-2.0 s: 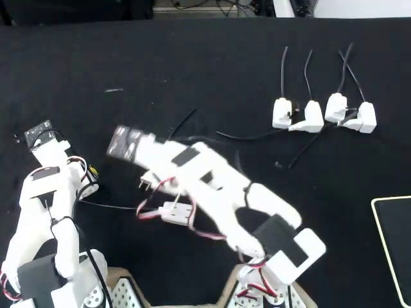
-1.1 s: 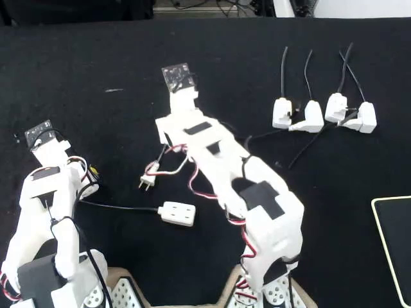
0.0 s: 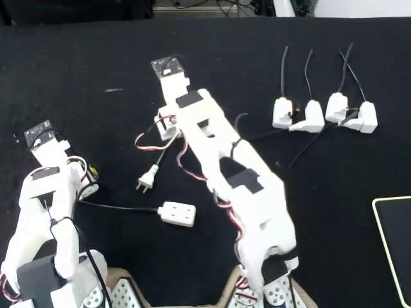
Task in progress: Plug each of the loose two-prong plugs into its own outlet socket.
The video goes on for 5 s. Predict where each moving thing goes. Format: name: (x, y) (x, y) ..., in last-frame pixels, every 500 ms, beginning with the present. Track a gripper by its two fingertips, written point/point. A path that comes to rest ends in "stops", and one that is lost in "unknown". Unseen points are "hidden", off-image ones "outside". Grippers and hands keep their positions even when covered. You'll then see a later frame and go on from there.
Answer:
white two-prong plug with black cord: (148, 178) (134, 175) (136, 177) (136, 177) (136, 177) (136, 177) (136, 176) (148, 176) (165, 178) (163, 174) (161, 170)
left gripper: (92, 175)/(98, 175) (92, 175)/(98, 175) (92, 175)/(98, 175) (90, 175)/(96, 175) (78, 178)/(84, 177) (69, 180)/(74, 178) (69, 180)/(74, 178) (69, 180)/(74, 178) (69, 180)/(75, 178) stops
right gripper: (174, 135)/(181, 132) (176, 145)/(181, 142) (198, 176)/(204, 172) (188, 174)/(198, 162) (155, 187)/(161, 170) (148, 185)/(153, 171) (148, 179)/(152, 172) (157, 181)/(161, 174) (170, 184)/(175, 176) (167, 180)/(173, 173) (164, 177)/(170, 170)

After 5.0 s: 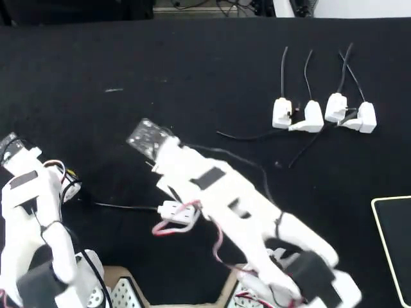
white two-prong plug with black cord: (161, 170) (154, 171) hidden hidden hidden (156, 179) (153, 173) (151, 175) stops
left gripper: (71, 177)/(77, 176) (72, 148)/(98, 151) (93, 149)/(126, 144) (107, 158)/(138, 157) (107, 160)/(137, 158) (104, 159)/(132, 156) (99, 158)/(126, 155) (97, 158)/(125, 155) (97, 158)/(125, 155) (82, 161)/(108, 153) (72, 163)/(97, 151)
right gripper: (164, 177)/(170, 170) (155, 178)/(162, 171) (148, 184)/(154, 177) (147, 188)/(153, 181) (151, 188)/(157, 180) (157, 186)/(163, 179) (156, 181)/(163, 173) (156, 182)/(162, 175) stops

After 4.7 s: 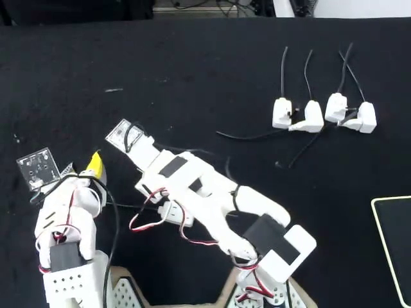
white two-prong plug with black cord: (150, 175) (150, 177) (150, 178) (149, 177) (146, 173) hidden hidden hidden (143, 185) stops
left gripper: (73, 163)/(98, 151) (72, 163)/(97, 151) (72, 163)/(97, 151) (74, 163)/(99, 152) (84, 164)/(109, 154) (93, 163)/(119, 156) (98, 163)/(124, 158) (100, 164)/(127, 159) (103, 165)/(129, 160) (107, 164)/(134, 160) (110, 162)/(137, 160)
right gripper: (153, 183)/(159, 175) (153, 184)/(160, 176) (153, 185)/(160, 177) (153, 184)/(159, 176) (147, 182)/(154, 174) (138, 189)/(145, 181) (136, 193)/(143, 185) (139, 194)/(145, 185) (141, 194)/(148, 186) stops

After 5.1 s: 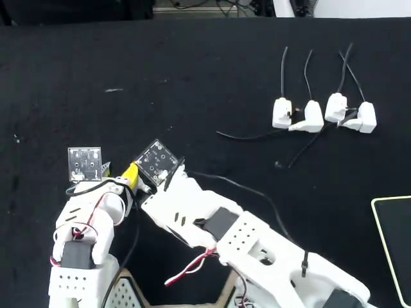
white two-prong plug with black cord: (143, 184) (146, 186) (158, 186) (159, 188) (155, 185) (154, 180) (154, 177) (156, 176) (167, 173) (177, 175) (182, 176)
left gripper: (110, 162)/(137, 160) (110, 162)/(138, 160) (104, 164)/(132, 160) (108, 165)/(135, 163) (115, 166)/(142, 165) (117, 166)/(143, 166) (117, 166)/(144, 166) (116, 166)/(143, 166) (112, 166)/(139, 165) stops
right gripper: (141, 194)/(150, 186) (143, 196)/(153, 189) (158, 194)/(166, 186) (161, 195)/(168, 187) (154, 192)/(162, 183) (150, 187)/(159, 179) (149, 184)/(159, 176) (153, 182)/(162, 175) (172, 180)/(179, 172) (184, 182)/(190, 174) (187, 184)/(194, 176)

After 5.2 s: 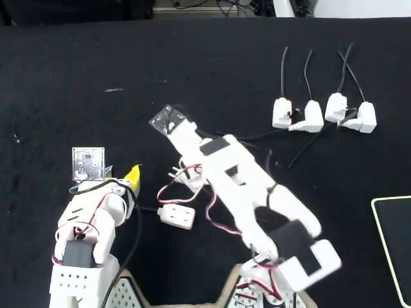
white two-prong plug with black cord: (182, 176) (181, 179) (181, 179) (181, 174) (181, 173) (177, 173) (174, 171) (173, 171) (165, 173) (150, 177) (135, 181)
left gripper: (112, 166)/(139, 165) (112, 166)/(139, 165) (112, 166)/(139, 165) (111, 166)/(137, 164) (94, 167)/(114, 162) (88, 168)/(105, 161) (88, 168)/(105, 161) (88, 168)/(105, 161) (90, 167)/(107, 160) (94, 165)/(111, 159) (98, 163)/(115, 157)
right gripper: (187, 184)/(193, 176) (182, 185)/(188, 178) (183, 185)/(189, 178) (183, 181)/(189, 173) (183, 180)/(189, 172) (180, 179)/(187, 172) (178, 179)/(184, 171) (177, 178)/(183, 171) (169, 180)/(175, 172) (152, 183)/(159, 176) (136, 187)/(142, 179)

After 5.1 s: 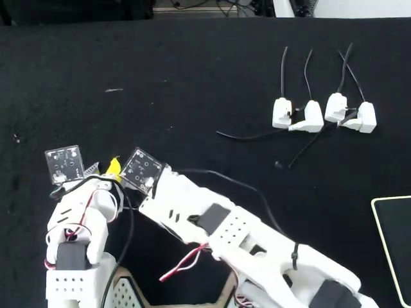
white two-prong plug with black cord: (132, 182) (140, 181) (147, 179) hidden (153, 176) (153, 178) (150, 181) (150, 179) (149, 181) (149, 185) (149, 189)
left gripper: (99, 162)/(116, 157) (102, 163)/(120, 158) (105, 163)/(123, 159) (107, 164)/(125, 160) (95, 164)/(112, 159) (87, 165)/(104, 159) stops
right gripper: (132, 187)/(139, 180) (140, 188)/(147, 180) (148, 188)/(155, 180) (156, 186)/(163, 178) (157, 182)/(163, 174) (155, 183)/(161, 176) (155, 186)/(160, 178) (154, 185)/(159, 177) (153, 187)/(159, 179) (152, 191)/(158, 183) (151, 194)/(157, 187)

